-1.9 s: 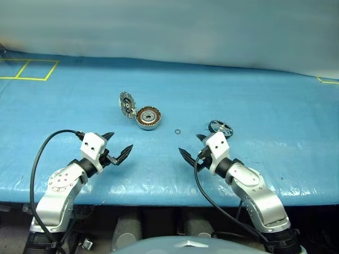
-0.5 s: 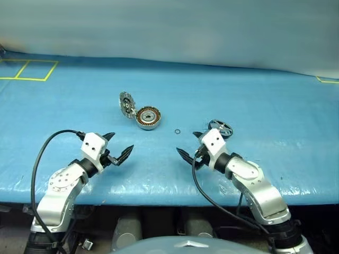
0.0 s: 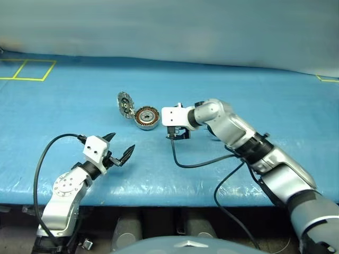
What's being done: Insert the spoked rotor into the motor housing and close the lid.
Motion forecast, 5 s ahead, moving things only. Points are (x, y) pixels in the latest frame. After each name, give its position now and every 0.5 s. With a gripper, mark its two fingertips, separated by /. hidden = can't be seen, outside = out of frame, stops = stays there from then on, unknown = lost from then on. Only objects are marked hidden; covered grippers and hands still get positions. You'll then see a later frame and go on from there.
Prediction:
round motor housing with copper coils: (148, 118) (148, 118) (146, 119) (149, 122) (151, 125) (158, 138) (166, 144) (163, 145) stops
round metal lid: (127, 105) (127, 105) (124, 105) (128, 107) (131, 110) (141, 120) (151, 125) (146, 125) (144, 124) stops
left gripper: (116, 133)/(135, 144) (117, 149)/(137, 160) (118, 153)/(138, 164) (117, 150)/(137, 161) (117, 147)/(137, 158) (119, 143)/(139, 156) (124, 145)/(142, 158) (128, 143)/(146, 157) (131, 142)/(149, 158) stops
right gripper: (166, 138)/(169, 114) (148, 130)/(150, 110) (147, 129)/(150, 110) (151, 132)/(154, 113) (154, 135)/(157, 116) (161, 150)/(166, 130) (166, 158)/(172, 141) (155, 157)/(169, 132) (166, 146)/(175, 131) (173, 137)/(180, 132) (173, 135)/(177, 131)

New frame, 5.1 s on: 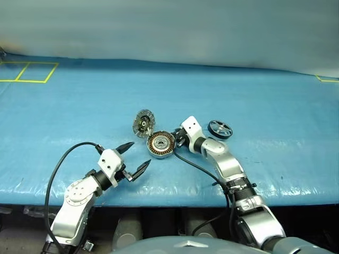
small dark ring washer: (175, 133) (182, 130) (160, 141) (160, 143) (160, 143) (160, 143) hidden hidden hidden hidden (161, 143)
right gripper: (173, 134)/(176, 131) (181, 130)/(184, 129) (158, 141)/(161, 139) (158, 144)/(160, 142) (157, 144)/(160, 142) (158, 143)/(160, 141) (155, 140)/(160, 136) (157, 142)/(161, 140) (156, 144)/(159, 141) (168, 139)/(171, 136) (216, 120)/(221, 116)

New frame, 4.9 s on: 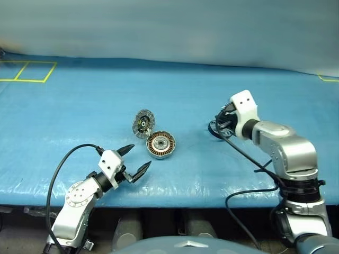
spoked rotor: (220, 130) (220, 130) (219, 131) (220, 131) (218, 131) (175, 129) (162, 137) (164, 141) (163, 142) (160, 143) (160, 143)
left gripper: (135, 145)/(151, 161) (135, 145)/(151, 161) (135, 145)/(151, 161) (133, 146)/(150, 162) (133, 146)/(150, 161) (131, 147)/(148, 163) stops
right gripper: (215, 119)/(219, 115) (222, 124)/(229, 119) (218, 131)/(225, 126) (217, 131)/(223, 126) (215, 133)/(221, 129) (176, 132)/(180, 128) (164, 140)/(168, 136) (165, 144)/(169, 139) (165, 141)/(169, 137) (163, 138)/(167, 134) (160, 139)/(163, 137)

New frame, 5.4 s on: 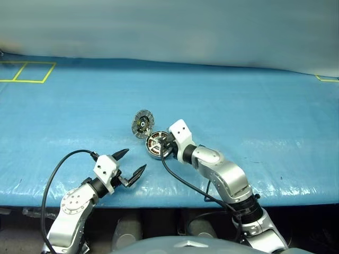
round metal lid: (143, 124) (143, 124) (143, 124) (143, 124) (144, 124) (151, 127) (159, 137) (163, 143) stops
left gripper: (129, 149)/(146, 164) (129, 149)/(146, 164) (121, 144)/(139, 156) (113, 123)/(121, 127) (126, 112)/(128, 114) (150, 118)/(151, 120) (166, 130)/(167, 132) (162, 133)/(163, 135) (147, 139)/(148, 141) (147, 144)/(149, 146) (147, 149)/(149, 151)
right gripper: (158, 140)/(161, 139) (160, 139)/(163, 137) (156, 134)/(158, 132) (168, 143)/(170, 141) (180, 153)/(182, 151) (181, 159)/(183, 157) (178, 160)/(180, 159) (176, 147)/(179, 145) (164, 134)/(173, 129) (159, 138)/(171, 130) (154, 142)/(169, 131)

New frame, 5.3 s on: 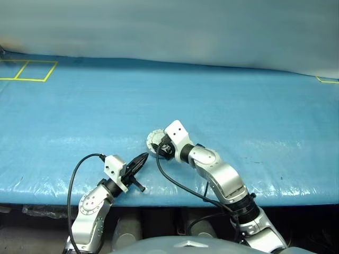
round motor housing with copper coils: (161, 144) (161, 144) (161, 144) (161, 145) (159, 146) (158, 146) (159, 146) (158, 146) (156, 146) (153, 146) (149, 145)
round metal lid: (161, 142) (161, 142) (161, 142) (161, 144) (159, 145) (158, 144) (159, 144) (158, 145) (156, 146) (153, 146) (149, 144)
left gripper: (147, 152)/(149, 154) (147, 152)/(148, 154) (145, 150)/(146, 152) (138, 143)/(139, 144) (138, 144)/(139, 146) (141, 148)/(143, 150) (145, 157)/(146, 158) (147, 158)/(148, 160) (148, 159)/(149, 160) stops
right gripper: (151, 144)/(167, 132) (151, 144)/(167, 132) (151, 144)/(166, 131) (151, 146)/(166, 133) (148, 148)/(163, 134) (147, 147)/(163, 133) (149, 147)/(164, 132) (148, 148)/(162, 133) (146, 151)/(159, 134) (144, 152)/(154, 134) (140, 150)/(148, 132)

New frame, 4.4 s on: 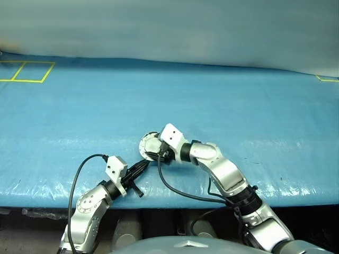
round motor housing with copper coils: (154, 147) (149, 144) (148, 145) (146, 145) (145, 146) (144, 143) (146, 144) (143, 143) (142, 142) (143, 140) (145, 138)
round metal lid: (154, 146) (149, 143) (148, 144) (146, 145) (145, 145) (144, 142) (146, 143) (143, 142) (142, 142) (143, 139) (145, 136)
right gripper: (145, 153)/(155, 135) (140, 150)/(148, 132) (140, 151)/(147, 133) (139, 152)/(145, 134) (138, 153)/(144, 134) (136, 148)/(144, 131) (138, 150)/(146, 132) (136, 150)/(140, 132) (135, 150)/(139, 131) (135, 145)/(141, 129) (136, 140)/(145, 127)

